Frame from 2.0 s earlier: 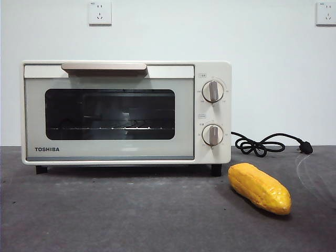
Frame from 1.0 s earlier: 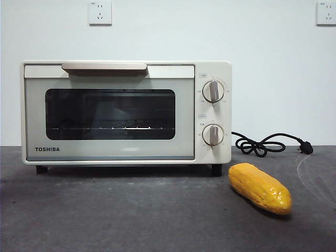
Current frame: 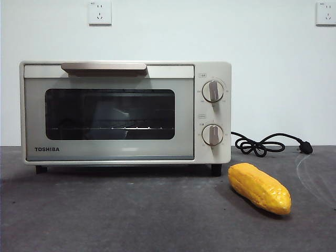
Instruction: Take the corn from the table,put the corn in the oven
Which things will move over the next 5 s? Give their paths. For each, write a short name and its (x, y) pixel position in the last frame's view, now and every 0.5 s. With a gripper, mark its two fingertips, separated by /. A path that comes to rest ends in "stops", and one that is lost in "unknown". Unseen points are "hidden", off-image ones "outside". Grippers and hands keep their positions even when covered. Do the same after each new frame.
yellow corn cob: (259, 188) (259, 188) (259, 188) (259, 188) (259, 188) (264, 189) (269, 169) (237, 67) (241, 5) (243, 0) (244, 0)
left gripper: outside outside outside outside outside outside outside outside (83, 31)/(86, 28) (91, 52)/(93, 49) (97, 63)/(100, 61)
right gripper: outside (220, 38)/(274, 64) (207, 107)/(262, 115) (210, 162)/(264, 158) (222, 192)/(273, 180) (245, 196)/(270, 183) (247, 177)/(273, 163) (209, 70)/(254, 57) outside outside outside

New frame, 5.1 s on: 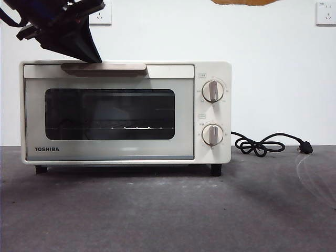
yellow corn cob: (244, 0) (244, 0) (244, 0) hidden hidden hidden (65, 30) (79, 72) (101, 92) (111, 107) (117, 119)
oven door with glass window: (109, 112) (105, 113) (102, 160) (102, 171) stops
left gripper: (98, 65)/(101, 62) (89, 70)/(93, 67) (54, 127)/(60, 125) (65, 84)/(70, 82) outside outside outside outside outside outside outside
right gripper: outside outside outside outside outside outside (50, 30)/(71, 14) (73, 84)/(89, 66) (97, 103)/(109, 85) (106, 117)/(117, 100) (104, 125)/(120, 99)

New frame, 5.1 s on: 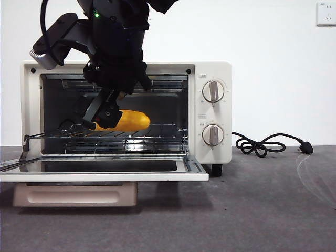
right gripper: (103, 126)/(121, 98) (106, 123)/(128, 96) (103, 120)/(126, 91) (99, 114)/(124, 81) (88, 92)/(112, 58) (77, 44)/(102, 13) outside outside outside outside outside

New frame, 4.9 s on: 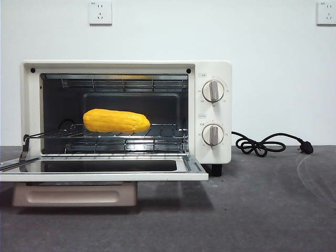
yellow corn cob: (117, 121) (117, 121) (119, 119) (125, 115) (125, 118) stops
oven door with glass window: (102, 171) (102, 171) (103, 160) (108, 111) stops

